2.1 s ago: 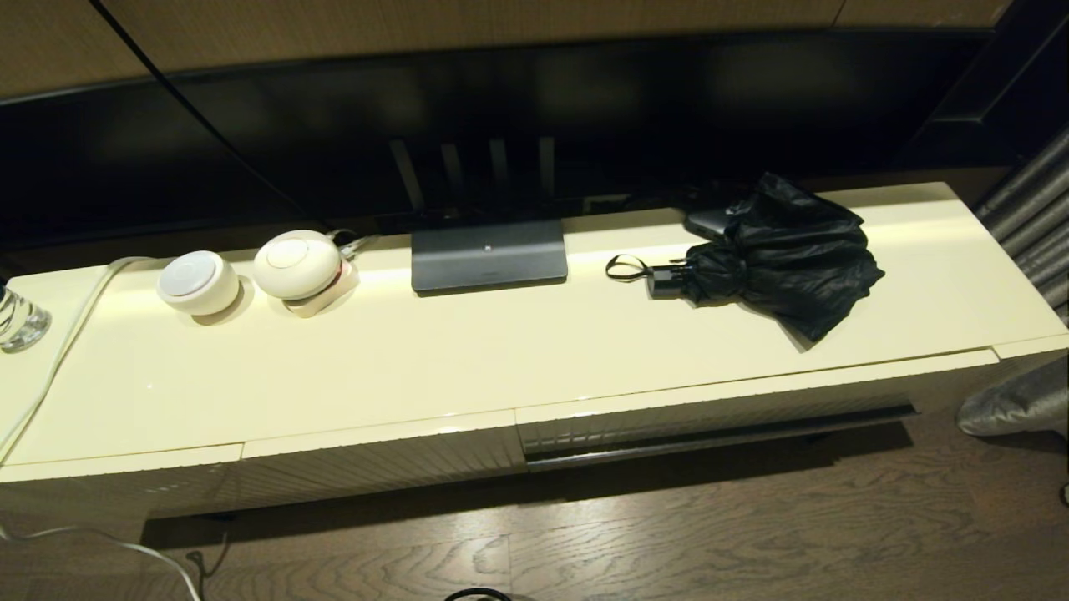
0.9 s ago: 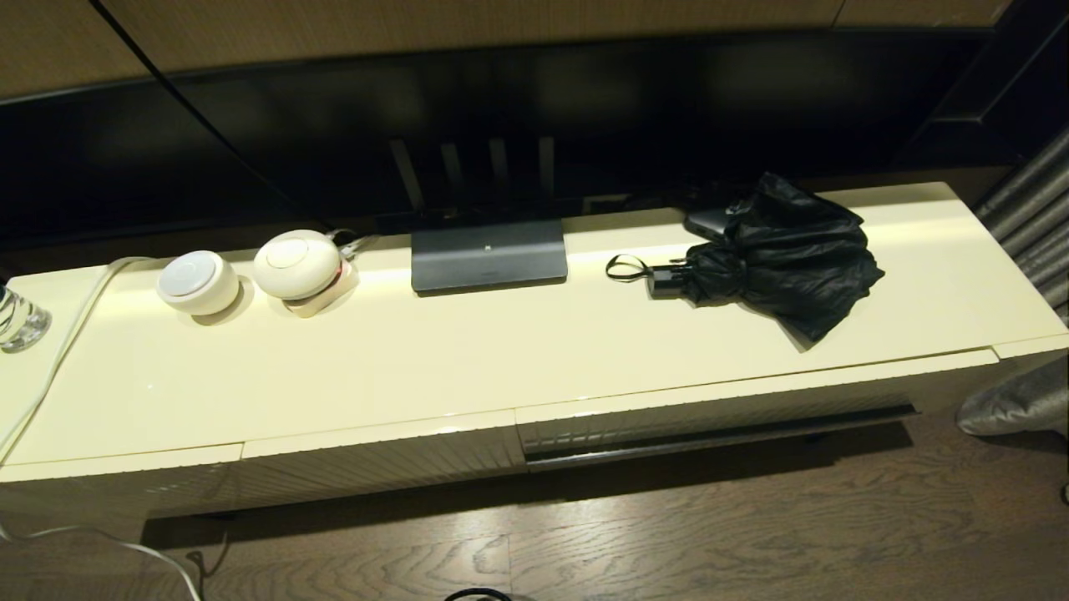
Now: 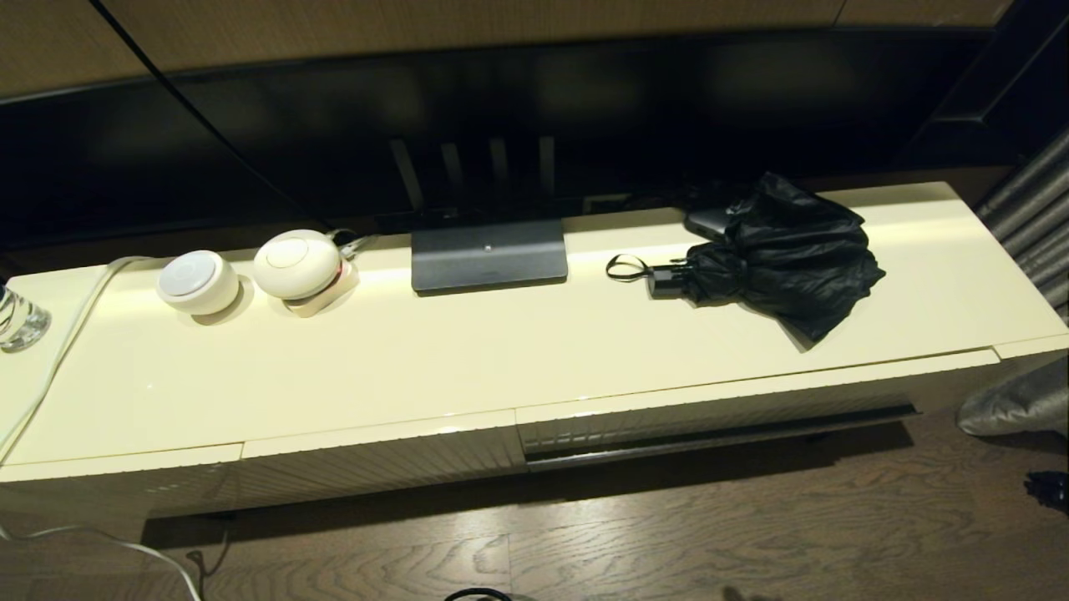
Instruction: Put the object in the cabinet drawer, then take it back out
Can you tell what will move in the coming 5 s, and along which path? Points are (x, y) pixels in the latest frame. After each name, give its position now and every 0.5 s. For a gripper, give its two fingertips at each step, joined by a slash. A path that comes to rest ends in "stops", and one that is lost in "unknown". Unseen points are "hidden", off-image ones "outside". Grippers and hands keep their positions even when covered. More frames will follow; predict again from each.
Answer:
robot's right gripper: (1032, 482)/(1033, 479) (939, 502)/(939, 499) (895, 546)/(894, 543) (813, 522)/(813, 519) (781, 537)/(781, 535) (753, 549)/(753, 547) (757, 569)/(753, 554) outside/(759, 535) outside/(743, 516) (743, 572)/(725, 487) (732, 548)/(718, 465)

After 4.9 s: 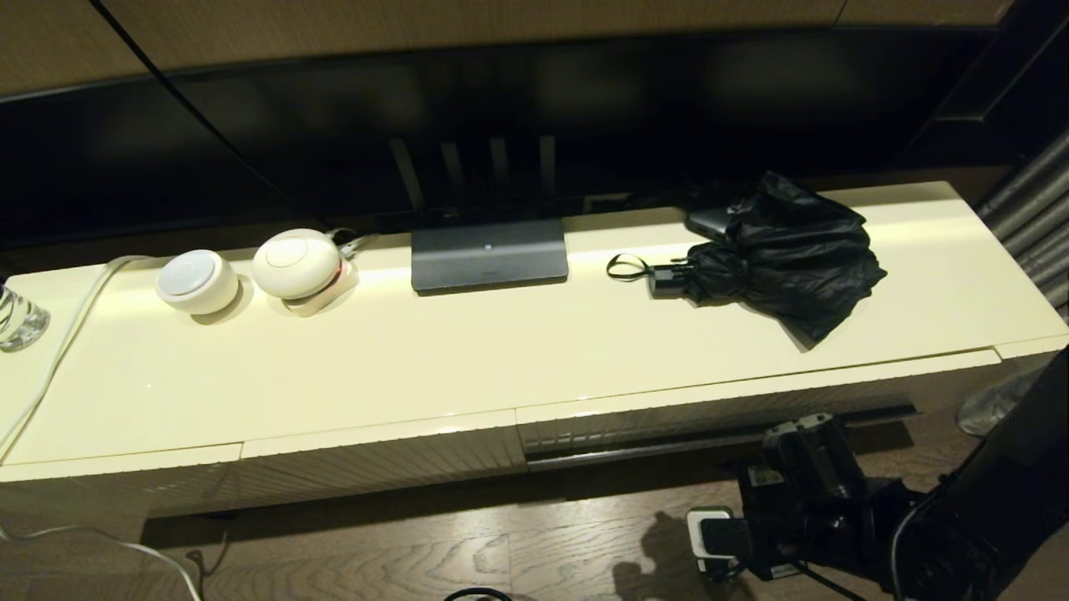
cream cabinet drawer: (737, 349) (737, 349) (737, 349) (737, 349) (737, 349) (743, 371) stops
robot's right gripper: (733, 551)/(718, 468) (726, 535)/(714, 455) (717, 524)/(708, 447) (710, 516)/(702, 440) (714, 528)/(704, 451) (723, 555)/(709, 473) (725, 560)/(710, 477) (725, 549)/(712, 465) (765, 569)/(751, 495) outside/(842, 599) (887, 570)/(888, 568)

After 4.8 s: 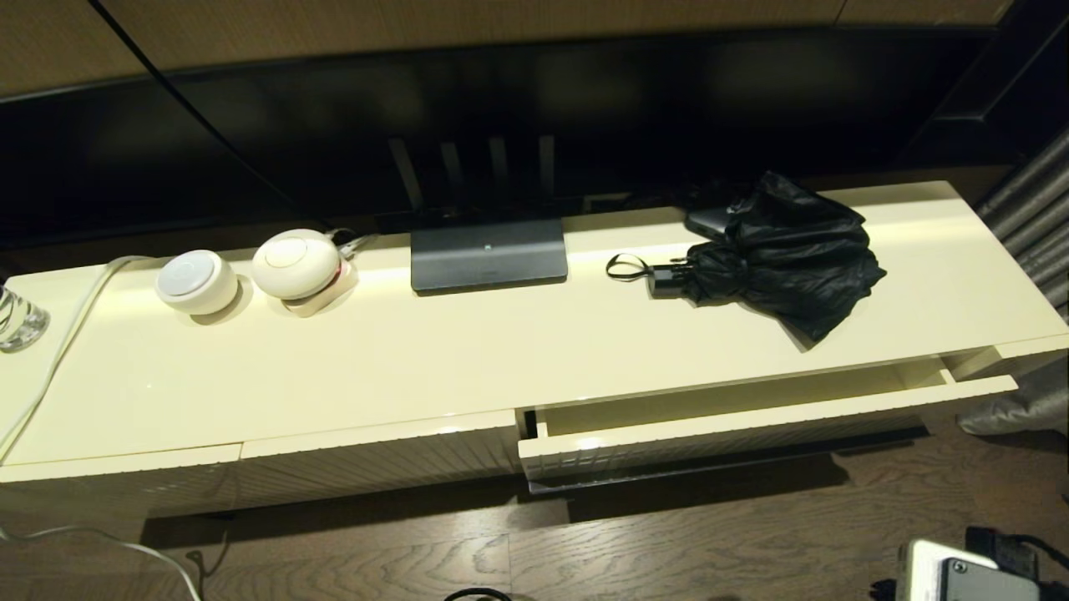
cream cabinet drawer: (743, 372) (743, 372) (743, 372) (743, 372) (743, 372) (743, 372) (743, 372) (744, 376) (749, 395) (756, 421) (759, 434)
robot's right gripper: (877, 595)/(878, 592) (852, 517)/(853, 515) (790, 465)/(792, 464) (773, 426)/(775, 426) (772, 416)/(773, 416) (769, 403)/(770, 403) (762, 397)/(764, 397) (756, 400)/(757, 400) (764, 434)/(765, 434) (775, 466)/(777, 466) (781, 496)/(783, 496)

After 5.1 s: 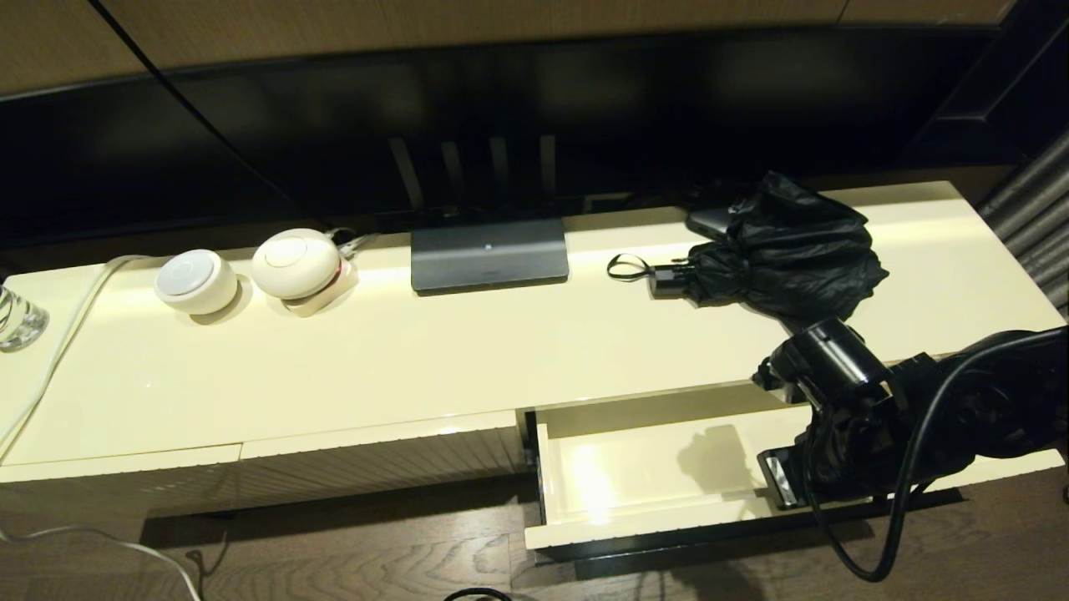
cream cabinet drawer: (760, 437) (765, 457) (770, 476) (773, 489) stops
robot's right gripper: (785, 506)/(787, 506) (803, 543)/(805, 542) (817, 561)/(818, 561) (831, 580)/(833, 579) (813, 492)/(815, 492) (855, 467)/(857, 466) (906, 418)/(907, 416) (867, 363)/(867, 361) (834, 377)/(824, 314) (809, 359)/(797, 277) (785, 302)/(786, 220)

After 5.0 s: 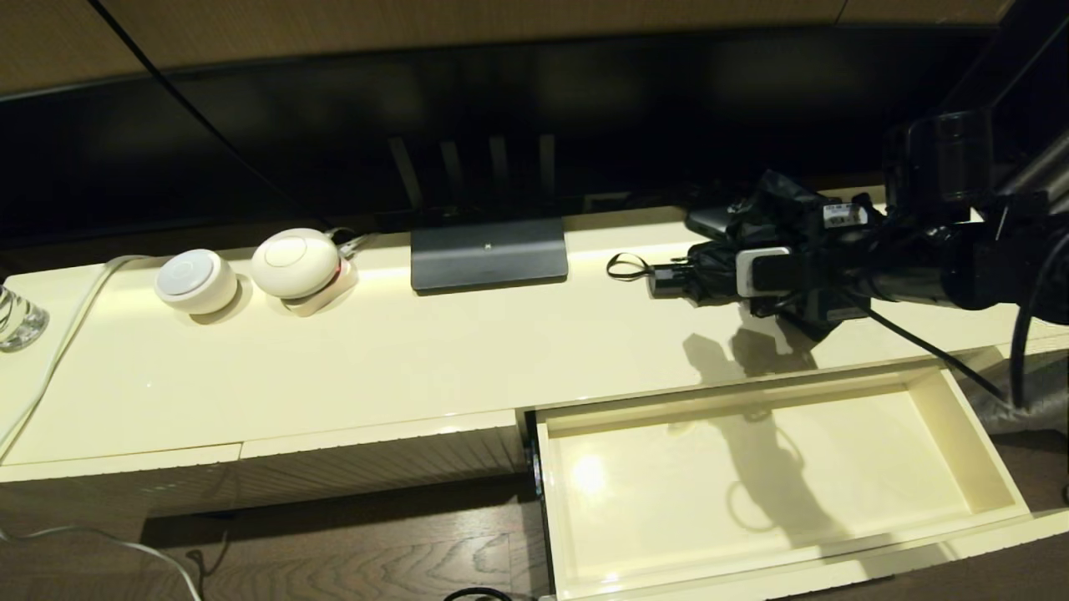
black folding umbrella: (775, 265) (773, 262) (772, 262) (771, 261) (771, 263) (774, 259) (791, 270) (827, 335) (854, 446) (841, 476) (811, 463)
robot's right gripper: (785, 302)/(786, 220) (770, 288)/(773, 209) (768, 293)/(771, 215) (772, 277)/(774, 238) (773, 286)/(774, 258) (785, 272)/(785, 257) (816, 253)/(816, 247) (866, 344)/(866, 337) (908, 457)/(907, 449) (887, 492)/(886, 485) (843, 464)/(842, 458)

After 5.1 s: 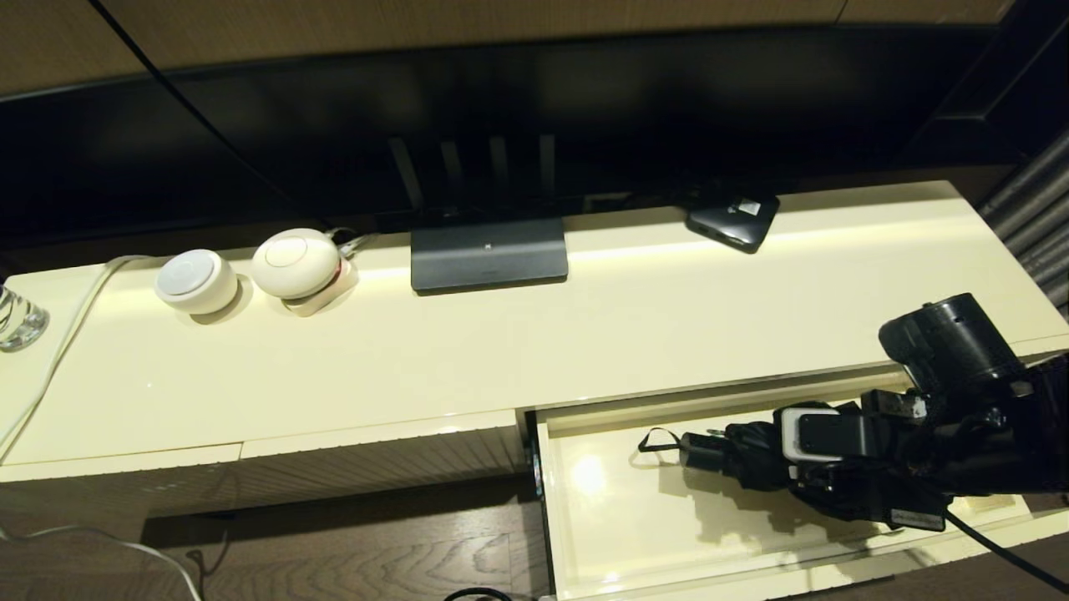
black folding umbrella: (807, 461) (791, 464) (782, 466) (782, 466) (782, 466) (782, 466) (782, 466) (782, 466) (782, 466) (778, 458) (770, 441)
cream cabinet drawer: (773, 489) (773, 489) (773, 489) (773, 489) (773, 489) (773, 489) (773, 489) (773, 489) (773, 489) (771, 481) (767, 463)
robot's right gripper: (838, 464)/(838, 458) (810, 463)/(810, 449) (815, 489)/(813, 425) (874, 499)/(869, 430) (907, 521)/(906, 519) (896, 598)/(894, 595) outside outside outside outside (788, 568)/(787, 565)

